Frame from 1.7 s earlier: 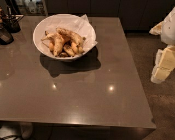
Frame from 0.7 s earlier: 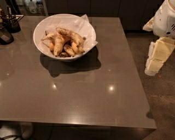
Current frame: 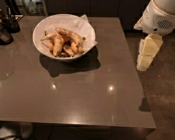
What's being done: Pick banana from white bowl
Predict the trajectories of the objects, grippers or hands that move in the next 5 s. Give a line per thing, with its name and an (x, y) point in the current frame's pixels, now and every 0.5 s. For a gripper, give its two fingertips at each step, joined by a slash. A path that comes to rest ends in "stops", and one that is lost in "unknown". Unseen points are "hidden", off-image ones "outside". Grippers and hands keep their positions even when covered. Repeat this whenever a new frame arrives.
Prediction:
robot gripper: (141, 69)/(135, 28) (128, 54)/(125, 17) (118, 45)/(116, 10) (109, 40)/(108, 7) (100, 36)/(100, 3) (95, 37)/(98, 4) (88, 39)/(92, 7) (81, 40)/(86, 9) (77, 39)/(82, 9) (74, 38)/(80, 10) (72, 37)/(77, 11)

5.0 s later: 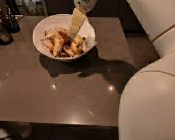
robot gripper: (72, 37)/(77, 11) (73, 40)/(79, 17) (74, 43)/(79, 20) (74, 43)/(79, 21) (71, 42)/(78, 21) (68, 41)/(76, 21) (66, 40)/(75, 21) (67, 40)/(77, 22) (67, 40)/(78, 23) (68, 41)/(78, 25) (69, 40)/(77, 29)

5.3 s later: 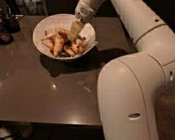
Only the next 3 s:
brown-spotted banana: (71, 36) (72, 35) (74, 31) (75, 30) (76, 30) (77, 37) (80, 50)
robot gripper: (71, 40)/(75, 32) (71, 38)/(75, 32) (74, 33)/(77, 27) (75, 33)/(78, 27) (76, 32)/(78, 26) (77, 40)/(80, 33) (80, 54)/(83, 46)

